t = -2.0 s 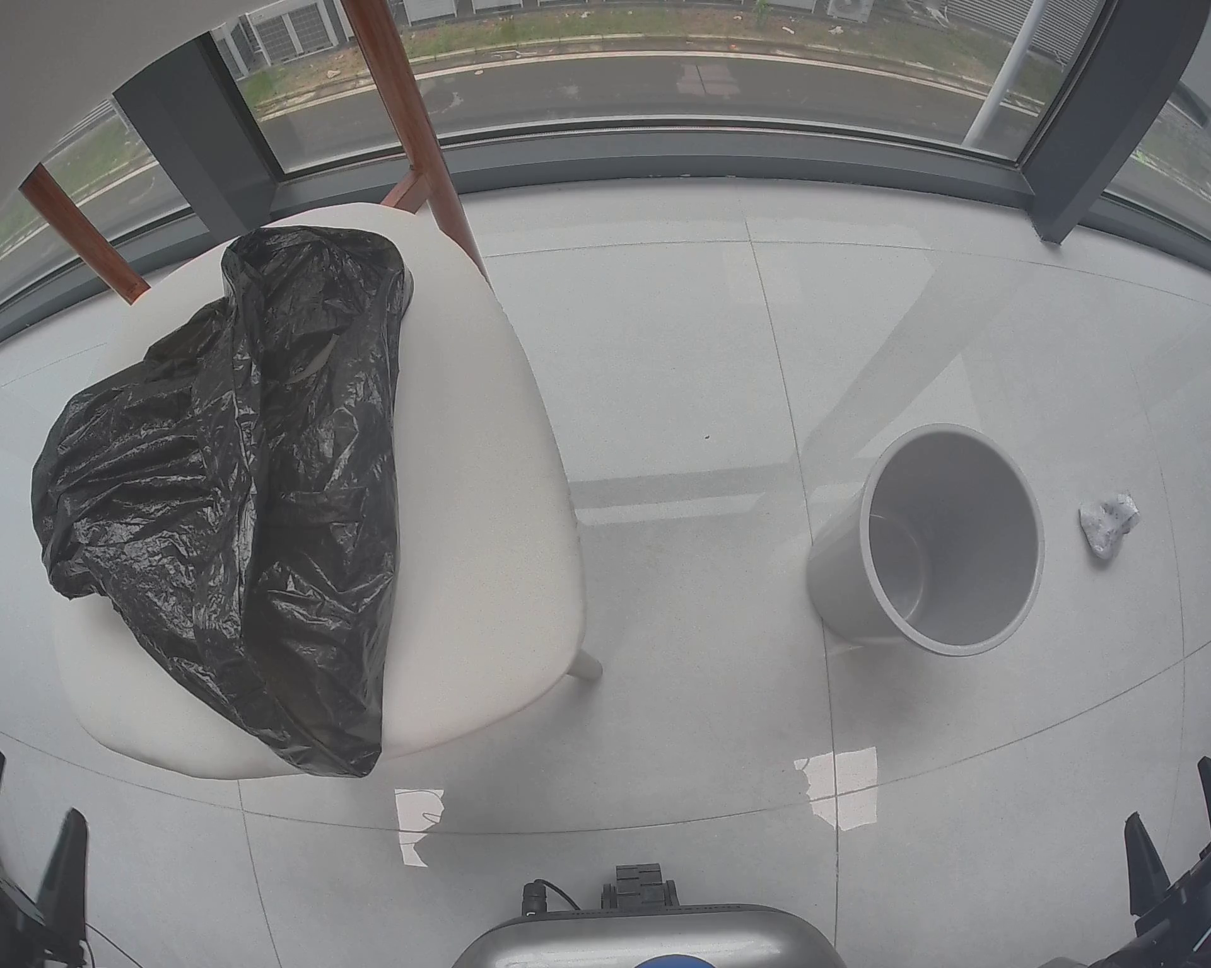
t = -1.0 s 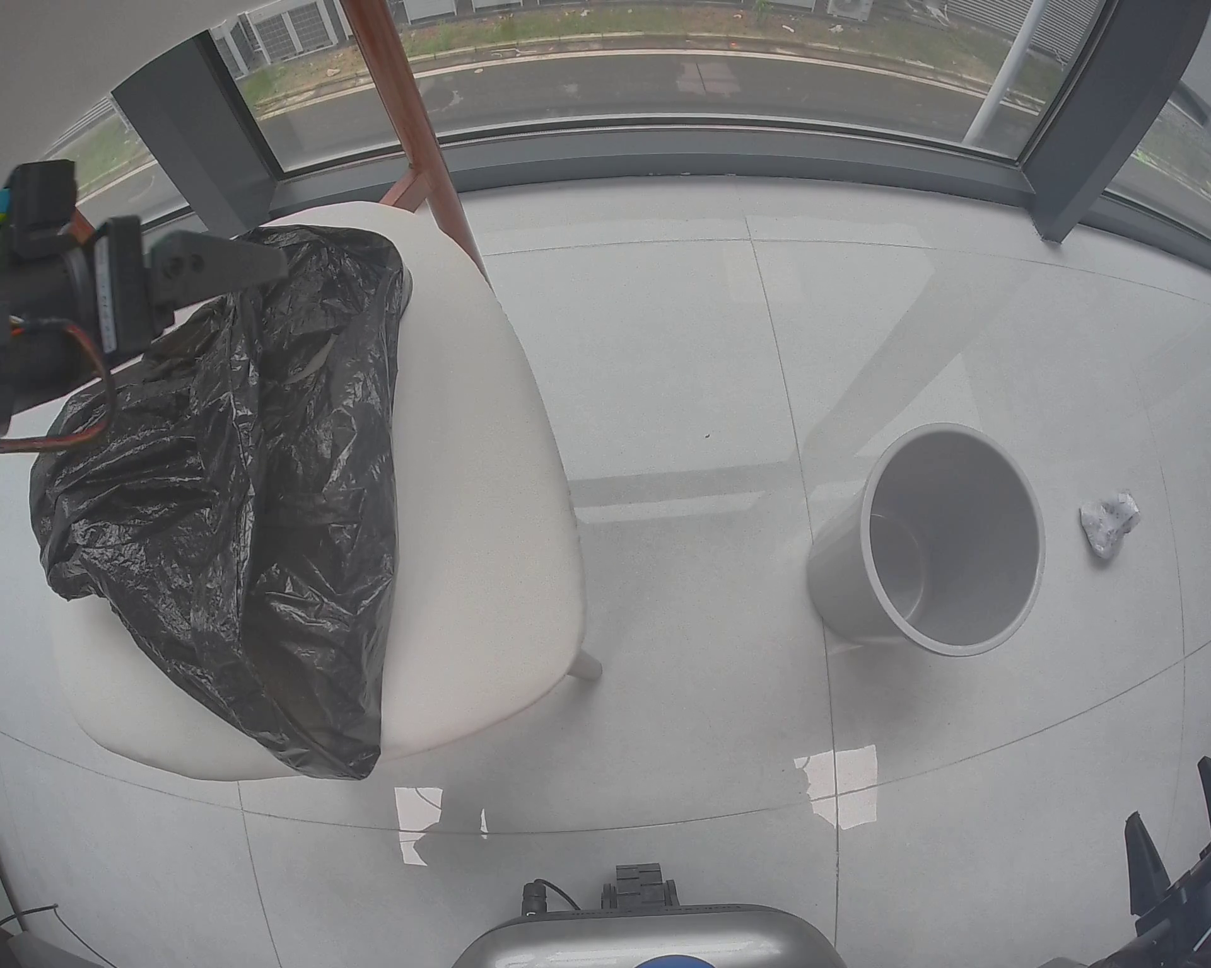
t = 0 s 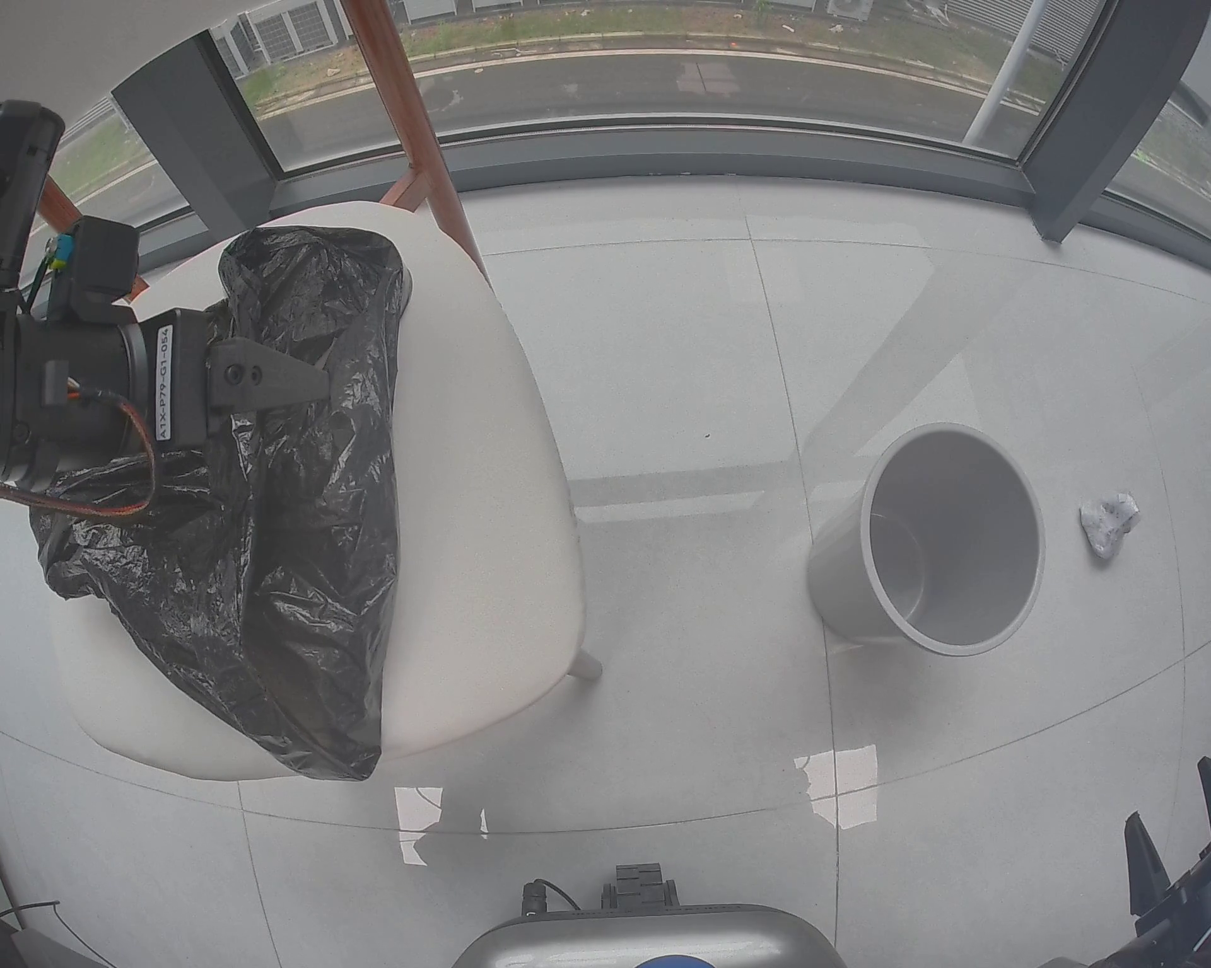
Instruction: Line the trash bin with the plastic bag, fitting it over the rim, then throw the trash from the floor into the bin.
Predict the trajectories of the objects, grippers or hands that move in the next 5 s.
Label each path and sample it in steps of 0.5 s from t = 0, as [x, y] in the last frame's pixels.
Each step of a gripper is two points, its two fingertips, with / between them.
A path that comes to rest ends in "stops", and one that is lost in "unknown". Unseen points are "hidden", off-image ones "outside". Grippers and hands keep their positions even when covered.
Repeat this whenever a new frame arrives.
black plastic bag: [250, 495] [256, 492] [297, 492] [322, 473] [325, 469] [303, 458] [303, 463] [288, 446] [322, 476] [416, 469] [489, 440]
gray trash bin: [929, 543] [929, 543] [929, 543] [929, 543] [929, 543] [904, 544] [831, 550] [733, 555] [627, 561] [552, 566] [541, 571]
crumpled white paper: [1107, 526] [1107, 526] [1107, 526] [1107, 526] [1107, 526] [1094, 527] [1060, 531] [1014, 535] [964, 538] [920, 543] [916, 546]
robot's left gripper: [197, 403]/[317, 384] [234, 397]/[356, 381] [302, 400]/[307, 400] [317, 340]/[323, 338] [296, 342]/[302, 341] [298, 333]/[303, 331] [313, 337]/[319, 335] [329, 335]/[334, 333] [351, 335]/[357, 333] [386, 324]/[392, 322] [504, 352]/[512, 350]

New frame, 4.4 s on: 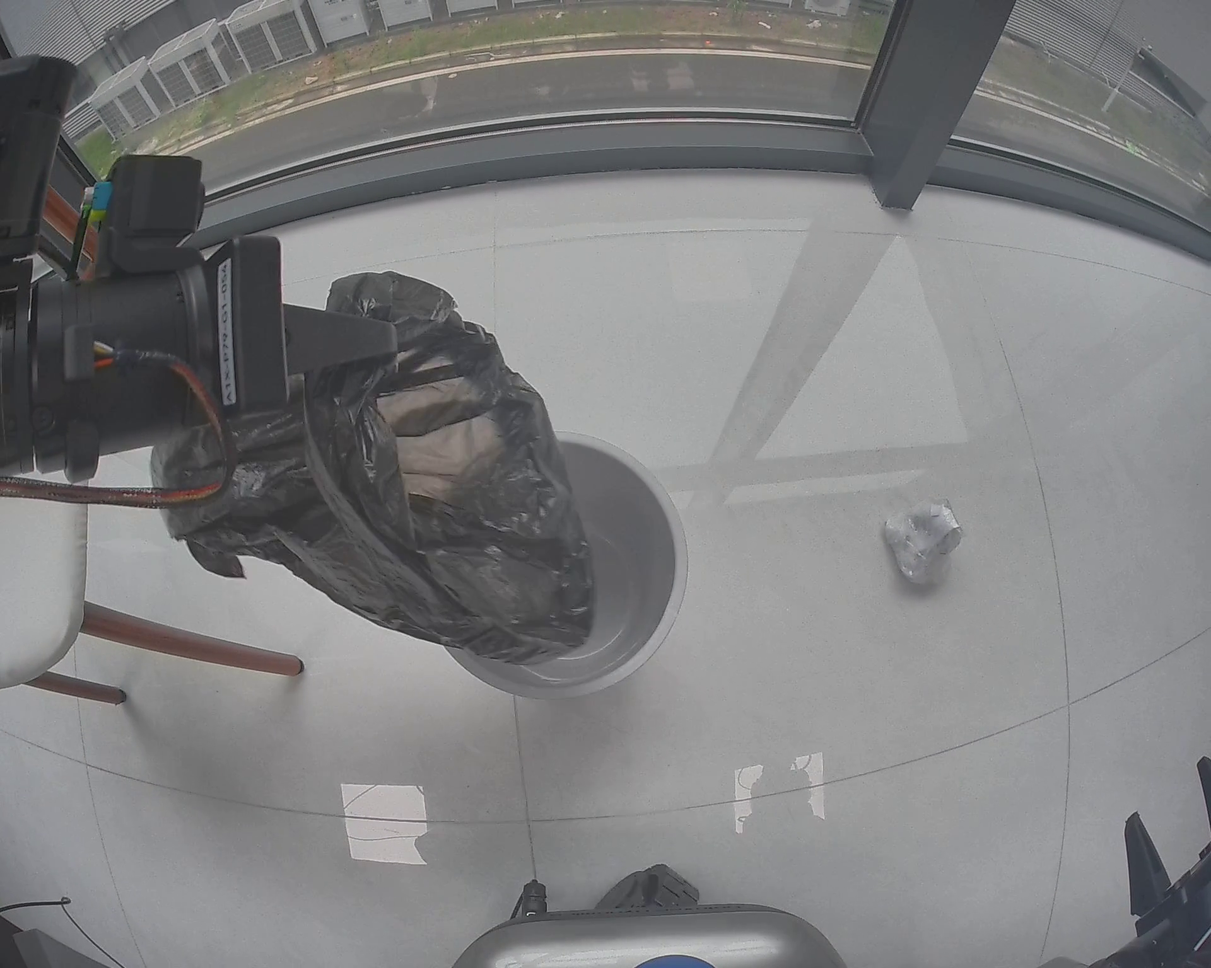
black plastic bag: [401, 476] [477, 439] [536, 446] [587, 438] [611, 414] [613, 400] [613, 384] [607, 378] [599, 378] [604, 457] [643, 487]
robot's left gripper: [377, 335]/[383, 333] [479, 313]/[486, 311] [581, 332]/[590, 329] [681, 263]/[690, 260] [717, 243]/[727, 239] [720, 229]/[729, 225] [727, 200]/[736, 196] [725, 200]/[734, 196] [723, 188]/[732, 184] [691, 261]/[699, 258] [631, 355]/[638, 352]
robot's right gripper: [1134, 818]/[1199, 768] [1133, 819]/[1199, 768] [1163, 798]/outside [1180, 731]/[1199, 681] [999, 602]/[1039, 594] [835, 480]/[882, 520] [767, 469]/[808, 523] [728, 443]/[759, 514] [705, 464]/[727, 517] [731, 490]/[732, 494] [811, 527]/[813, 530]

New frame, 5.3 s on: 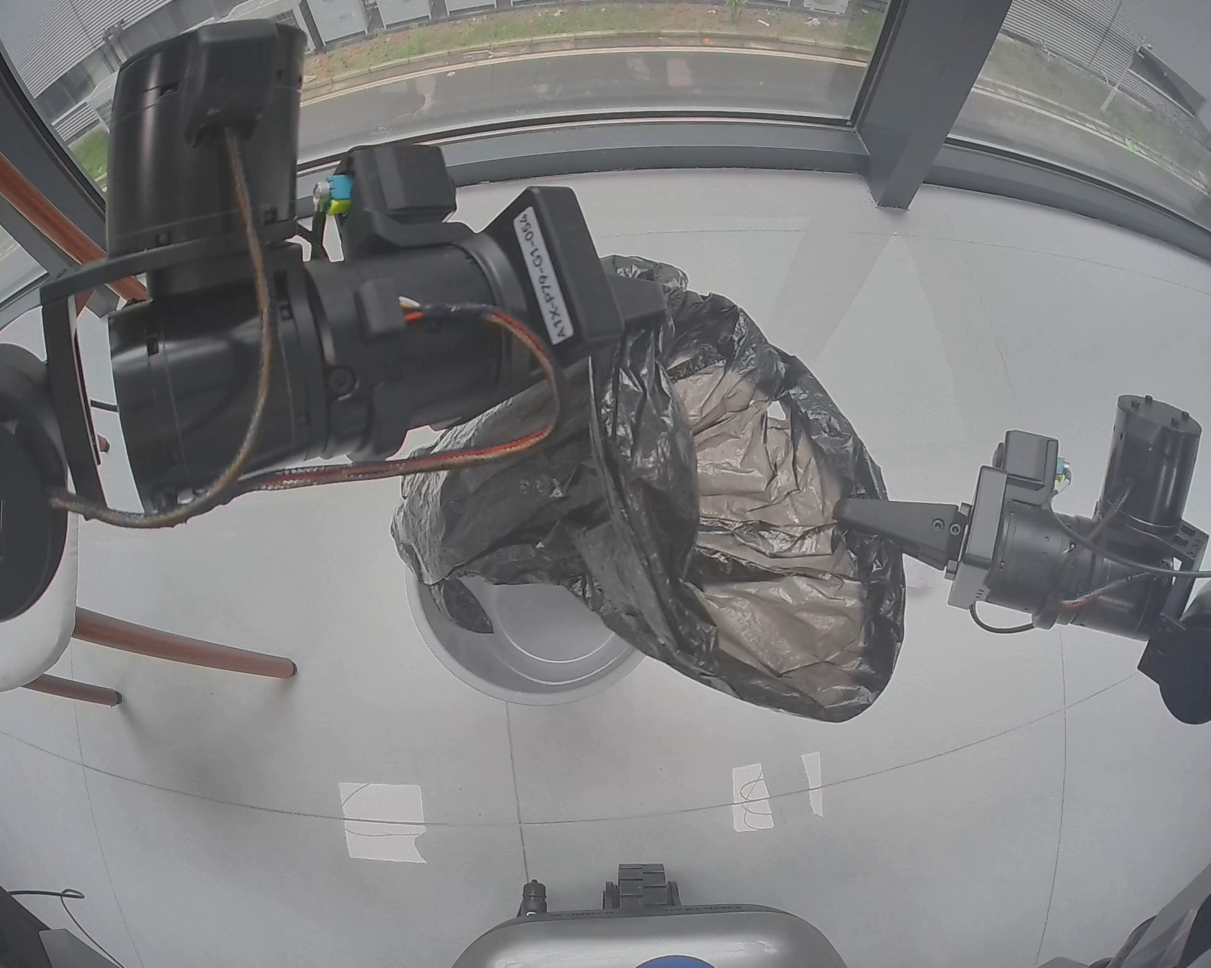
black plastic bag: [672, 495] [665, 514] [659, 532] [653, 550] [604, 539] [577, 534] [566, 534] [557, 540] [549, 551] [552, 571] [557, 597]
gray trash bin: [541, 571] [541, 571] [541, 571] [541, 571] [541, 571] [541, 571] [541, 571] [541, 571] [541, 572] [542, 580] [544, 608]
robot's left gripper: [645, 299]/[652, 295] [698, 353]/[705, 349] [668, 472]/[675, 469] [490, 554]/[495, 553] [442, 547]/[448, 547] [415, 555]/[420, 554] [394, 554]/[398, 553] [386, 570]/[391, 569] [376, 591]/[380, 590] [375, 629]/[379, 628] [375, 661]/[380, 661]
robot's right gripper: [838, 515]/[839, 518] [892, 529]/[893, 532] [890, 527]/[892, 530] [802, 522]/[804, 524] [721, 501]/[723, 503] [696, 502]/[699, 504] [683, 499]/[685, 501] [690, 510]/[692, 512] [686, 538]/[688, 540] [692, 559]/[694, 560] [704, 586]/[706, 588]

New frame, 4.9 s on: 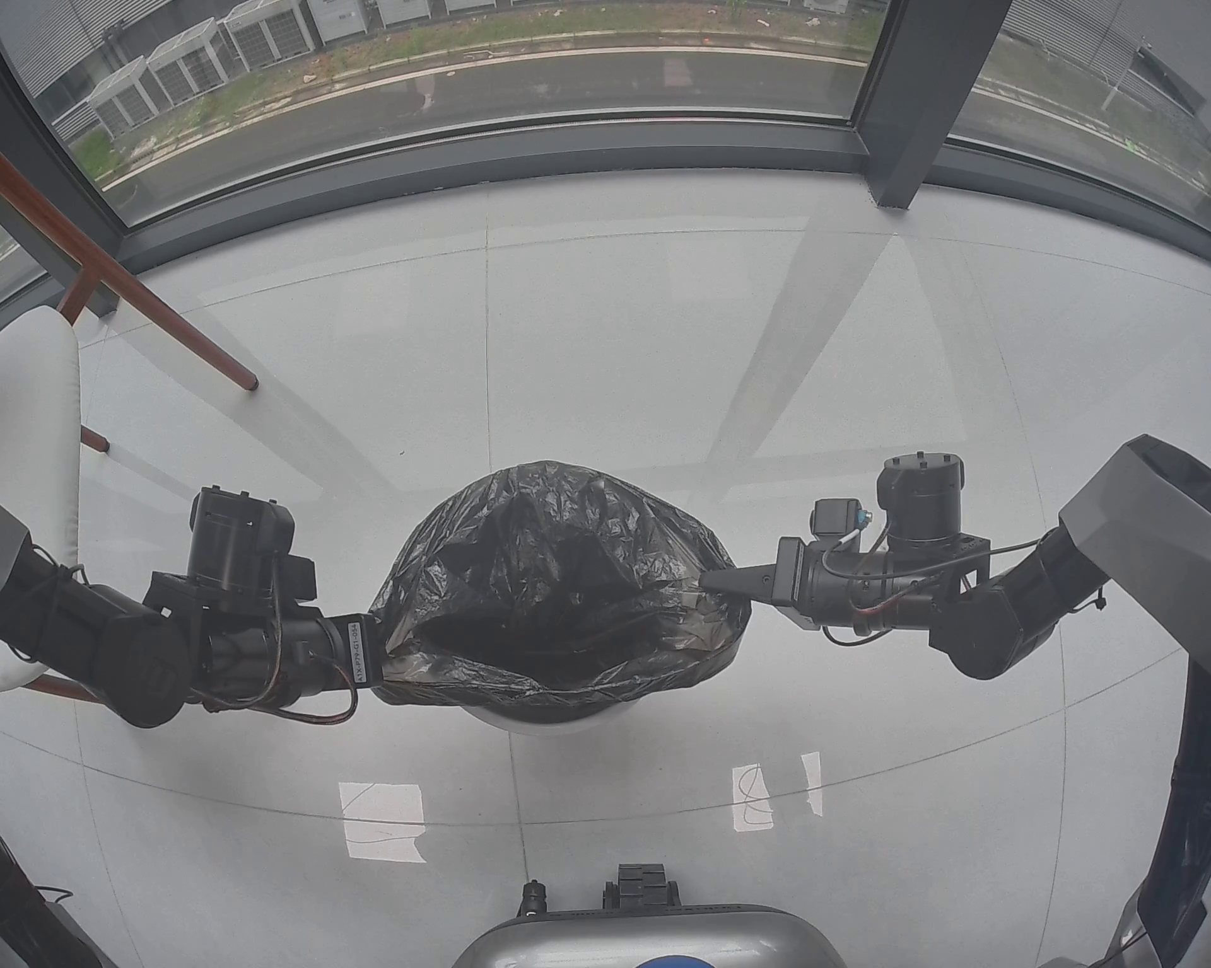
black plastic bag: [556, 592] [562, 616] [558, 633] [546, 640] [542, 653] [546, 657] [549, 651] [552, 647] [549, 647] stops
gray trash bin: [543, 603] [549, 626] [551, 638] [548, 638] [551, 643] [554, 643] [554, 643] [554, 643] [551, 643] stops
robot's left gripper: [375, 652]/[379, 652] [383, 690]/[387, 690] [385, 709]/[390, 708] [390, 730]/[394, 730] [407, 779]/[411, 779] [394, 805]/[464, 816] [413, 744]/[514, 748] [380, 683]/[477, 673] [367, 673]/[462, 658] [365, 663]/[459, 646] [365, 664]/[459, 647]
robot's right gripper: [702, 582]/[705, 584] [708, 599]/[710, 600] [715, 610]/[717, 612] [706, 627]/[750, 653] [718, 650]/[763, 671] [720, 645]/[764, 666] [700, 689]/[749, 701] [690, 628]/[740, 645] [667, 578]/[719, 599] [592, 589]/[647, 609] [648, 616]/[704, 631]

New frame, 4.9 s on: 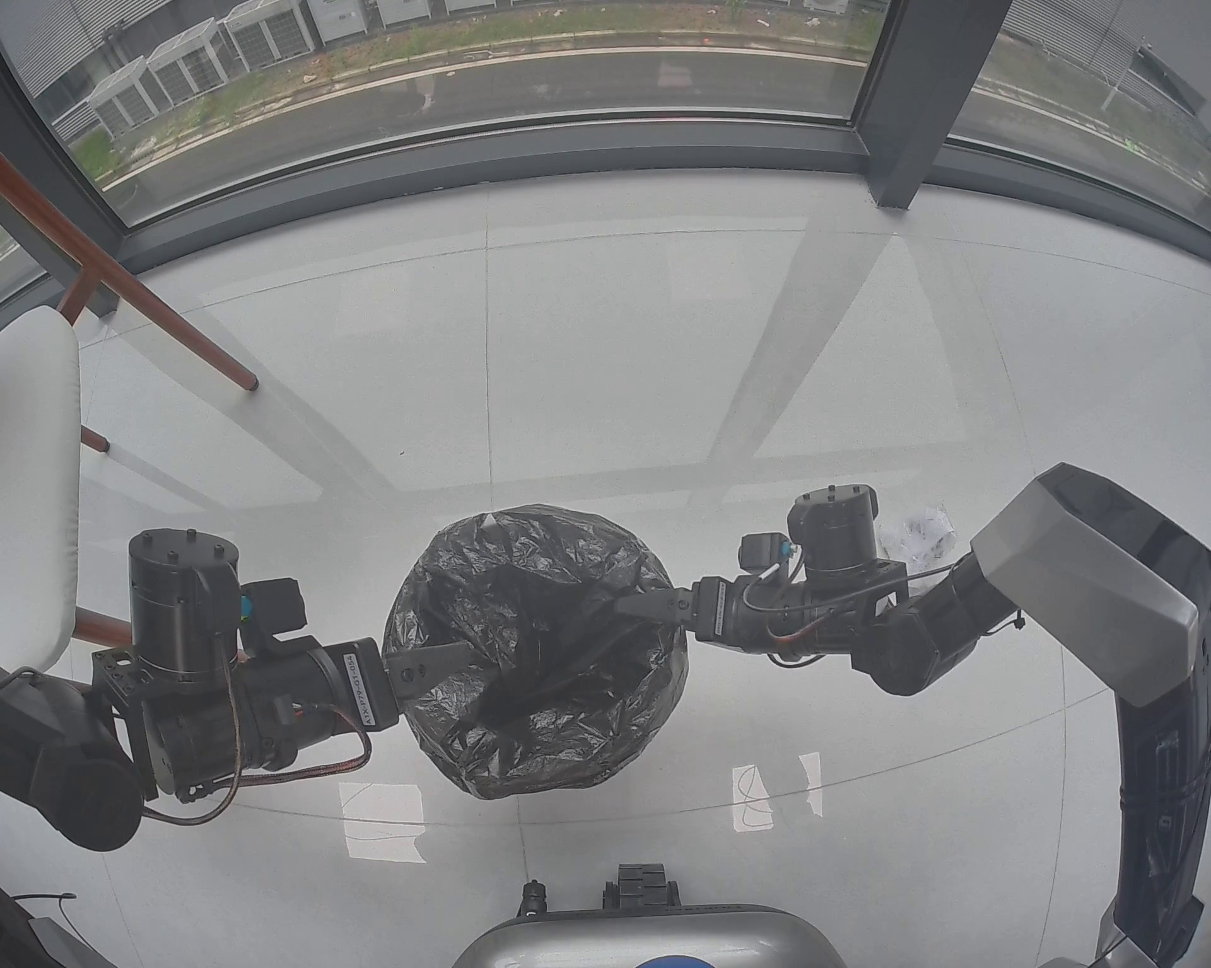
black plastic bag: [536, 648] [575, 611] [554, 620] [537, 624] stops
gray trash bin: [537, 647] [575, 611] [555, 619] [537, 622] stops
crumpled white paper: [916, 546] [916, 546] [916, 546] [916, 546] [916, 546] [916, 546] [917, 545] [939, 493] [841, 530] [663, 600] [565, 616]
robot's left gripper: [365, 664]/[459, 648] [366, 664]/[461, 650] [357, 674]/[452, 662] [340, 700]/[434, 688] [342, 691]/[435, 678] [342, 682]/[436, 666] [343, 674]/[437, 658] [335, 670]/[429, 654] [230, 637]/[323, 636] [137, 618]/[218, 616] [127, 615]/[203, 614]
robot's right gripper: [619, 606]/[675, 624] [770, 568]/[823, 588] [834, 545]/[891, 554] [923, 562]/[980, 550] [934, 527]/[988, 517] [916, 543]/[966, 534] [932, 538]/[937, 537] [959, 496]/[963, 497] [867, 498]/[870, 499] [700, 600]/[705, 597] [554, 565]/[620, 560]

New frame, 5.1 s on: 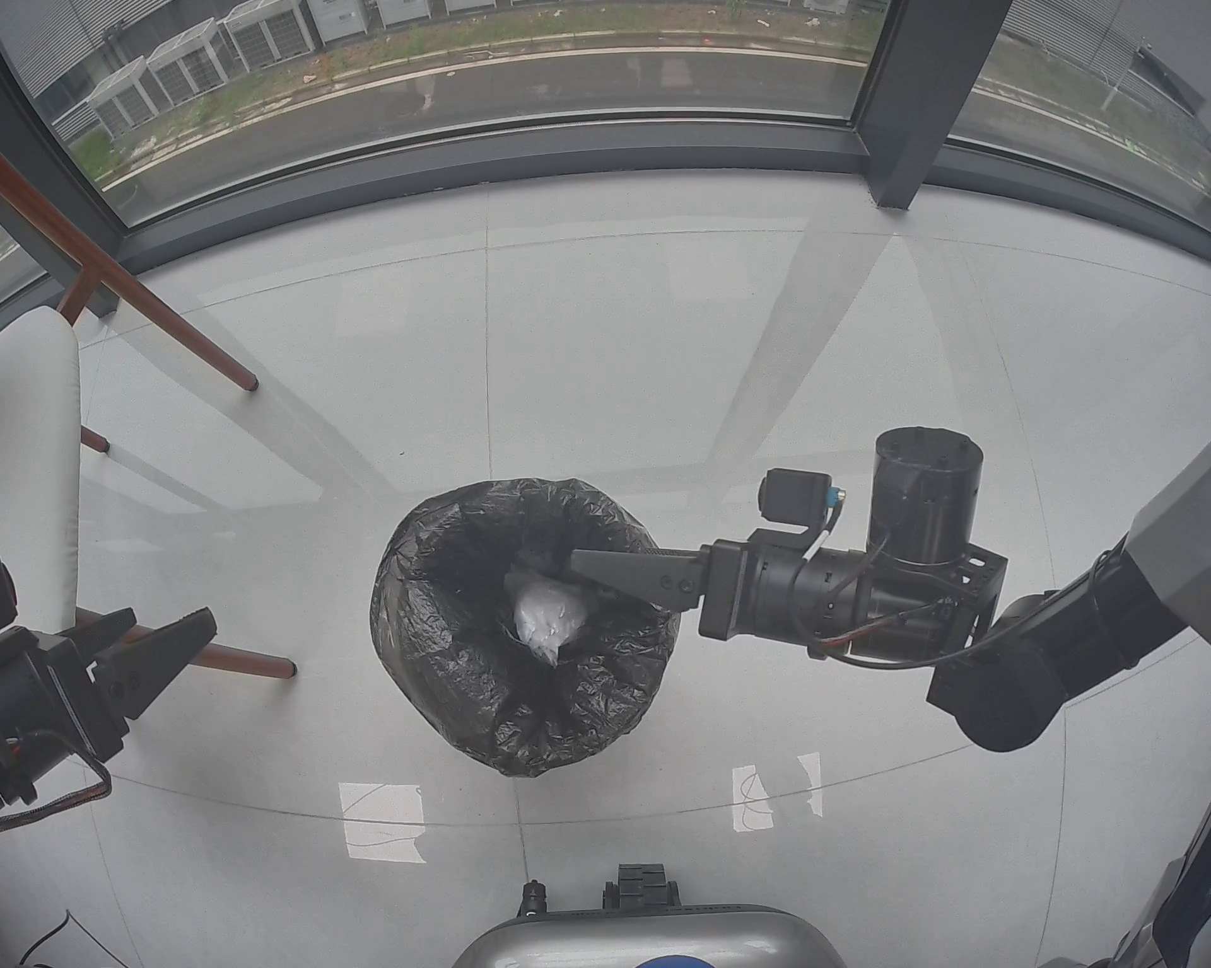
robot's left gripper: [127, 617]/[203, 616] [114, 683]/[188, 698] [91, 778]/[164, 821] [60, 819]/[144, 865] [74, 825]/[164, 881] [58, 814]/[148, 862] stops
robot's right gripper: [575, 562]/[640, 560] [845, 610]/[891, 579] [1059, 768]/[1102, 712] [1116, 817]/[1180, 765] [1135, 805]/[1202, 769] [1136, 804]/[1202, 769] [1136, 805]/[1202, 769] [1135, 813]/[1201, 767] stops

